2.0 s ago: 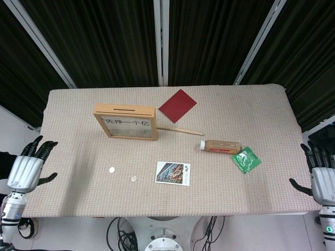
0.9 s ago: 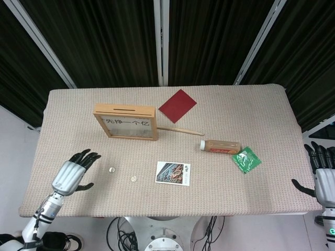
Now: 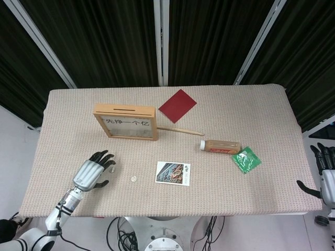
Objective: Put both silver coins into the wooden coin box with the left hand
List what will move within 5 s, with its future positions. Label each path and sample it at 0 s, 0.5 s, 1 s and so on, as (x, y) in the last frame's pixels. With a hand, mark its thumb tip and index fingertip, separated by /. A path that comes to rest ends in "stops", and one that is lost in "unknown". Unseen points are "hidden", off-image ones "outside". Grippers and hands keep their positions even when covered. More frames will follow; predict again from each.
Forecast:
silver coin: (112, 170) (112, 170) (112, 170) (112, 170) (112, 170) (112, 170) (113, 170) (113, 169) (110, 167) (98, 162) (80, 133)
left robot hand: (108, 181)/(115, 164) (109, 181)/(113, 167) (109, 179)/(112, 169) (110, 176)/(112, 169) (110, 175)/(113, 169) (111, 174)/(113, 169) (112, 172)/(114, 168) (112, 170)/(113, 166) (109, 168)/(109, 166) (98, 163)/(97, 161) (80, 135)/(79, 132)

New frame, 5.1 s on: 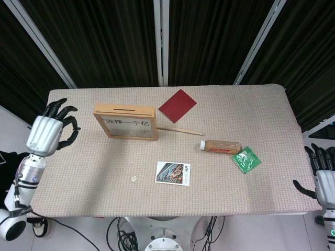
silver coin: (77, 129) (103, 117) (118, 111) (125, 111) (126, 111) hidden hidden hidden hidden hidden hidden
left robot hand: (77, 131)/(76, 128) (102, 118)/(102, 115) (118, 112)/(118, 110) (125, 112)/(124, 109) (125, 111)/(124, 106) (118, 116)/(121, 101) (100, 156)/(106, 140) (105, 182)/(111, 162) (119, 187)/(126, 170) (127, 187)/(133, 175) (129, 185)/(133, 177)
right robot hand: (294, 181)/(305, 146) (292, 179)/(303, 146) (292, 178)/(303, 144) (293, 178)/(305, 144) (294, 178)/(306, 144) (295, 177)/(307, 144) (296, 177)/(308, 143) (295, 180)/(307, 146) (297, 181)/(310, 147) stops

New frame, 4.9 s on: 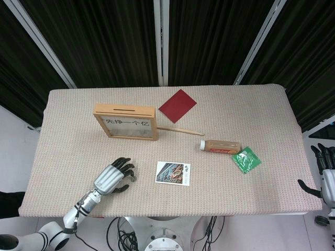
silver coin: (134, 179) (134, 179) (134, 179) (134, 179) (134, 179) (134, 179) (135, 179) (135, 178) (129, 173) (113, 163) (111, 130)
left robot hand: (128, 186)/(133, 176) (131, 184)/(135, 178) (131, 184)/(135, 178) (131, 183)/(134, 178) (131, 182)/(134, 178) (133, 181)/(135, 177) (133, 181)/(136, 176) (134, 179)/(135, 176) (128, 174)/(129, 172) (113, 165)/(114, 162) (110, 131)/(110, 128)

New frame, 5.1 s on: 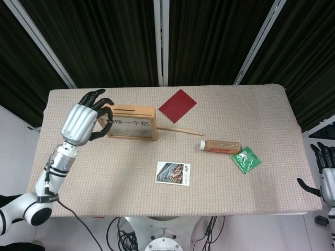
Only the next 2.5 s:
silver coin: (111, 122) (129, 106) (131, 108) (130, 110) hidden hidden
left robot hand: (110, 123)/(110, 120) (129, 107)/(129, 104) (130, 109)/(130, 107) (129, 111)/(129, 108) (129, 110)/(132, 98) (125, 109)/(127, 94)

